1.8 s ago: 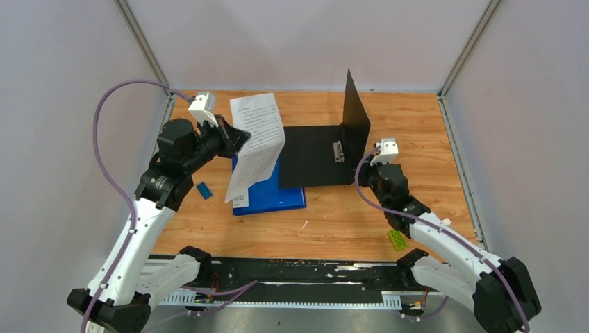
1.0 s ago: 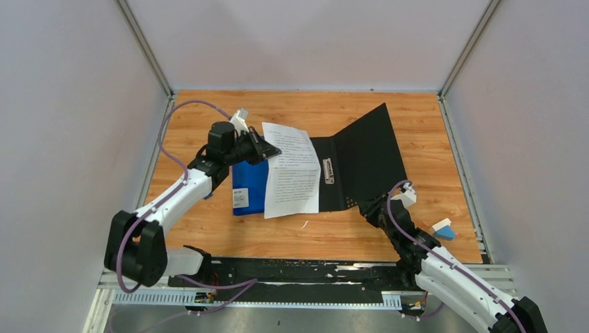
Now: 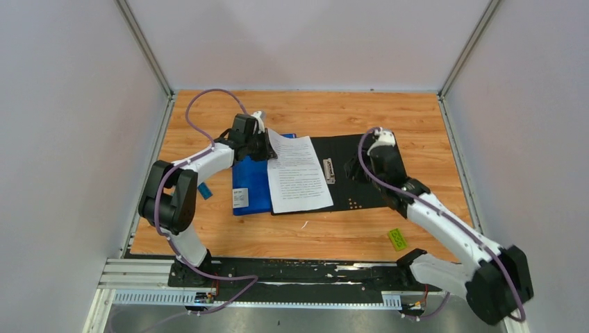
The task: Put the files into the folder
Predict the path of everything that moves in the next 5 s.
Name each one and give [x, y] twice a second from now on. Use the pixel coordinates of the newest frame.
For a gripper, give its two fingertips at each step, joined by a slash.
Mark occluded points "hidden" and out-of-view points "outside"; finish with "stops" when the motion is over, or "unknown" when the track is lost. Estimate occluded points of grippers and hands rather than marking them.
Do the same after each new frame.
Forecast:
robot's right gripper: [347, 166]/[357, 167] [332, 151]/[337, 151] [330, 155]/[333, 155] [330, 157]/[332, 157] [329, 158]/[330, 158] [327, 159]/[328, 159] [324, 159]/[325, 159] [324, 156]/[324, 156] [328, 183]/[332, 183] [336, 163]/[340, 163] [327, 151]/[329, 151]

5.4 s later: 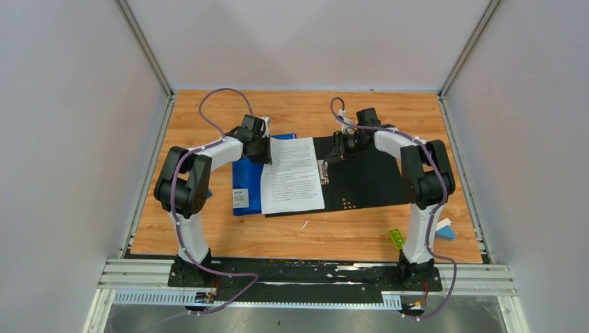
robot's left gripper: [269, 162]/[270, 162] [270, 161]/[271, 161] [272, 161]/[274, 161] [270, 161]/[277, 161] [270, 162]/[278, 162] [261, 159]/[283, 159] [257, 156]/[279, 157] [258, 152]/[272, 151] [272, 164]/[282, 165] [271, 169]/[281, 170] [269, 171]/[279, 172]
robot's right gripper: [325, 163]/[327, 163] [329, 174]/[331, 174] [331, 175]/[334, 175] [332, 174]/[335, 174] [332, 172]/[336, 172] [333, 172]/[337, 172] [329, 183]/[337, 185] [323, 183]/[332, 188] [321, 181]/[329, 187] stops

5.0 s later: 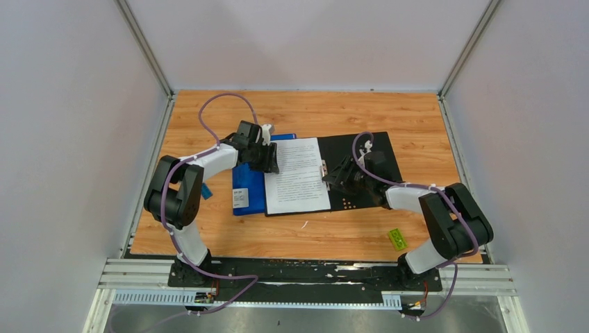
robot's right gripper: [323, 178]/[331, 184] [320, 182]/[328, 188] [319, 182]/[326, 188] [320, 177]/[328, 183] [317, 162]/[323, 166] [322, 159]/[330, 160] [332, 155]/[336, 155] [331, 156]/[334, 156] stops

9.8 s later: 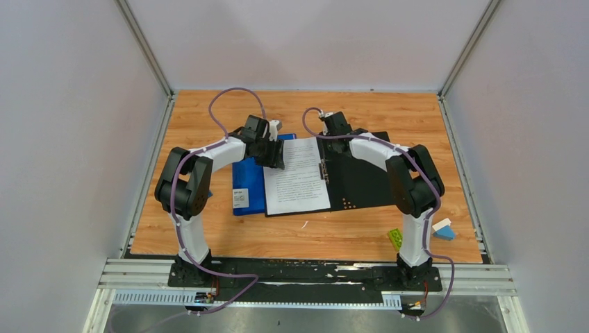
printed white paper sheets: [296, 176] [296, 176] [296, 176] [296, 176] [296, 176] [296, 176] [297, 174] [297, 172] [298, 170] [300, 165] [308, 157]
grey clip folder with black interior: [334, 174] [334, 174] [334, 174] [334, 174] [334, 174] [334, 174] [334, 173] [335, 171] [335, 170] [337, 167] [343, 164]
robot's left gripper: [274, 166]/[284, 168] [277, 155]/[289, 157] [255, 165]/[275, 165] [245, 162]/[266, 162] [233, 160]/[254, 159] [236, 168]/[257, 167] [239, 169]/[259, 167] [247, 172]/[265, 169] [263, 175]/[278, 170] [275, 167]/[277, 166] [285, 155]/[294, 153]
robot's right gripper: [327, 157]/[329, 157] [328, 154]/[344, 153] [331, 159]/[346, 159] [293, 191]/[303, 173] [276, 222]/[279, 200] [272, 216]/[273, 199] [275, 207]/[275, 205] [278, 204]/[278, 202] [279, 200]/[280, 199] [278, 202]/[282, 195] [285, 191]/[291, 183]

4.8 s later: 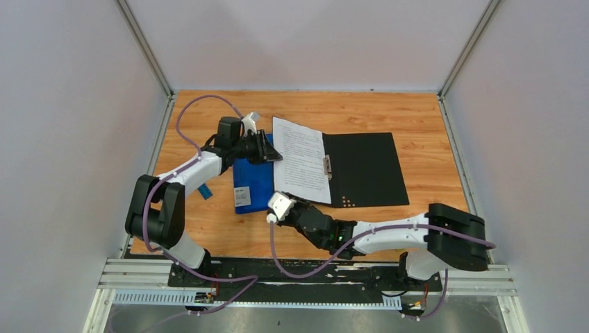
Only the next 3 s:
printed white paper sheets: [301, 162] [319, 150] hidden hidden hidden hidden hidden
grey clip folder with black interior: [339, 166] [351, 162] [362, 160] [370, 162] [374, 168] stops
robot's left gripper: [278, 159]/[283, 158] [303, 147]/[316, 145] [343, 140]/[358, 140] [359, 147]/[375, 149] [325, 144]/[345, 148] [272, 141]/[294, 150] [245, 177]/[267, 187]
robot's right gripper: [277, 199]/[283, 192] [304, 180]/[313, 172] [334, 178]/[343, 170] [345, 178]/[355, 170] [338, 188]/[360, 177] [332, 197]/[360, 186] [336, 193]/[363, 188]

